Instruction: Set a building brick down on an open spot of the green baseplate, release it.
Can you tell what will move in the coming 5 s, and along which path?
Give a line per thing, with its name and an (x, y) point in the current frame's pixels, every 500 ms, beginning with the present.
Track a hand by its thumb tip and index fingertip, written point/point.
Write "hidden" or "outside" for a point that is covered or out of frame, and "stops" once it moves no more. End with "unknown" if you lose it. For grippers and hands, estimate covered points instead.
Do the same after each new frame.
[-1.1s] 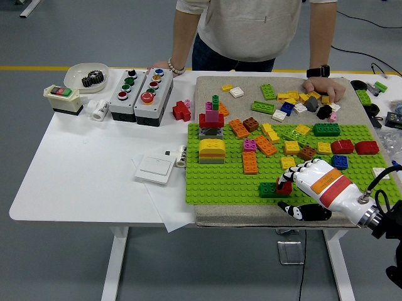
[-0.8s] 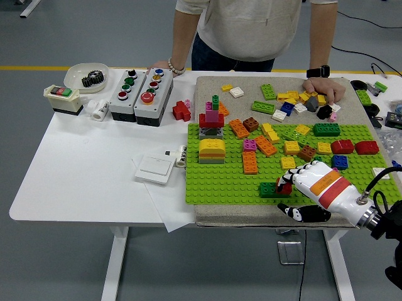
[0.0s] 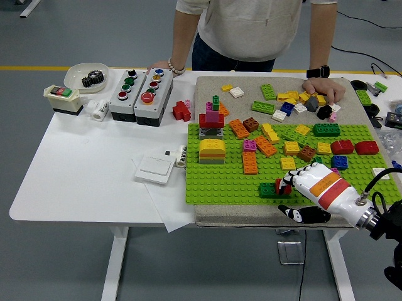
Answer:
robot hand: (278, 206)/(280, 193) (278, 206)/(280, 193) (279, 207)/(280, 194) (279, 207)/(280, 194) (290, 191)/(292, 178) (312, 161)/(315, 148) (345, 160)/(350, 138) (339, 175)/(345, 139) (333, 178)/(341, 142) (337, 166)/(349, 138) (350, 146)/(358, 134)
human hand on the left: (168, 75)/(148, 69) (168, 75)/(148, 69) (168, 75)/(148, 69) (168, 75)/(149, 70) (147, 56)/(136, 59) (110, 26)/(106, 32) (51, 20)/(48, 26) outside outside outside outside
human hand on the right: (309, 92)/(330, 103) (309, 92)/(330, 103) (309, 92)/(330, 103) (311, 90)/(331, 102) (270, 73)/(285, 84) (192, 48)/(199, 53) (104, 52)/(111, 59) outside outside outside outside

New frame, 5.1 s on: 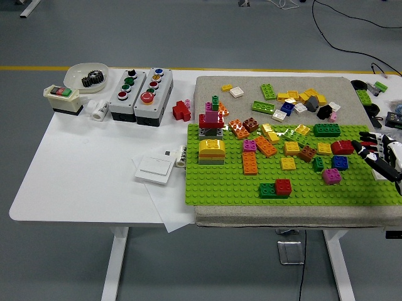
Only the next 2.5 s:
robot hand: (352, 142)/(360, 133) (371, 131)/(367, 125) (382, 125)/(373, 120) (388, 122)/(375, 118) (389, 122)/(374, 117) (388, 122)/(371, 118)

